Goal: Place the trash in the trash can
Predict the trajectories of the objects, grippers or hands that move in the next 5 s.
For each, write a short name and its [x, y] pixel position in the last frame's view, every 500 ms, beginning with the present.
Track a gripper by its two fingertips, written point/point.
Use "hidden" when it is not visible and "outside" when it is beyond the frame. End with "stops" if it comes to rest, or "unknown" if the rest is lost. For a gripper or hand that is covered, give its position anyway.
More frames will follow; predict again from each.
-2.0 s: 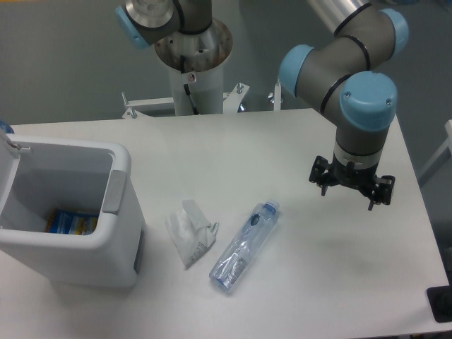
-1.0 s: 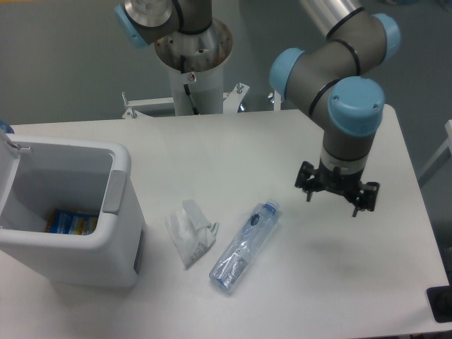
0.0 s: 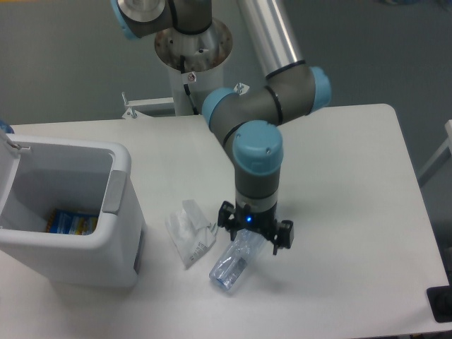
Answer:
clear plastic bottle: [244, 246] [244, 246] [244, 246] [244, 246] [244, 246] [244, 246] [239, 244] [240, 246] [237, 251] [230, 254] [218, 254]
gripper: [276, 245]/[237, 233] [254, 269]/[217, 254] [238, 279]/[204, 262] [245, 286]/[210, 270] [242, 287]/[207, 271] [237, 281]/[209, 269] [232, 281]/[214, 274] [234, 284]/[216, 277] [245, 287]/[224, 281] [241, 285]/[216, 279] [233, 286]/[203, 279]

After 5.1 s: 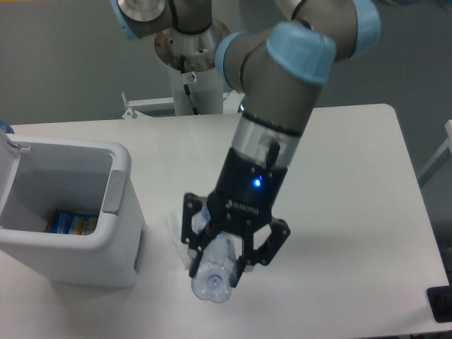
clear plastic bottle: [215, 254] [180, 224] [114, 204] [56, 202] [38, 206] [46, 211] [84, 220] stops
gripper: [229, 284]/[198, 276] [196, 244]/[161, 230] [132, 220]/[97, 197] [50, 229]/[17, 204] [22, 235]/outside [35, 227]/outside [107, 225]/[58, 188] [191, 222]/[134, 187] [244, 252]/[196, 235] [234, 241]/[193, 225] [218, 232]/[181, 215]

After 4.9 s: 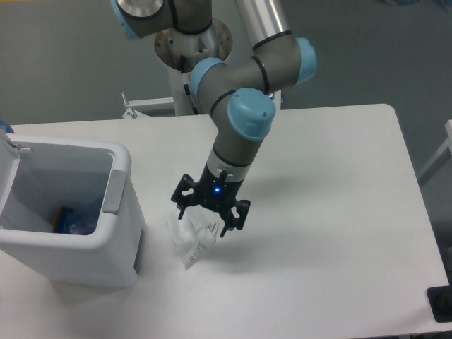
crumpled white plastic wrapper: [191, 234] [191, 234] [191, 234] [193, 234] [189, 233] [188, 248] [191, 273] [156, 258] [109, 232] [57, 212] [62, 214]
gripper: [222, 233]/[184, 216] [213, 228]/[178, 213] [212, 228]/[178, 214] [210, 226]/[189, 218] [199, 223]/[199, 223] [201, 237]/[201, 237] [206, 270]/[206, 270] [205, 272]/[205, 272] [140, 231]/[140, 231] [72, 208]/[72, 208] [77, 196]/[57, 187]

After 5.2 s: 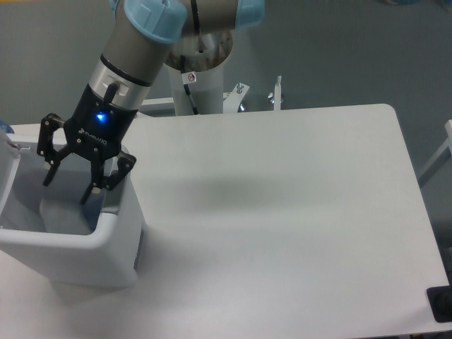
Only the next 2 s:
crumpled white plastic wrapper: [65, 215] [71, 230] stops
gripper: [87, 200]/[49, 181] [94, 205]/[51, 184] [139, 238]/[88, 215] [215, 258]/[165, 239] [298, 236]/[252, 225]

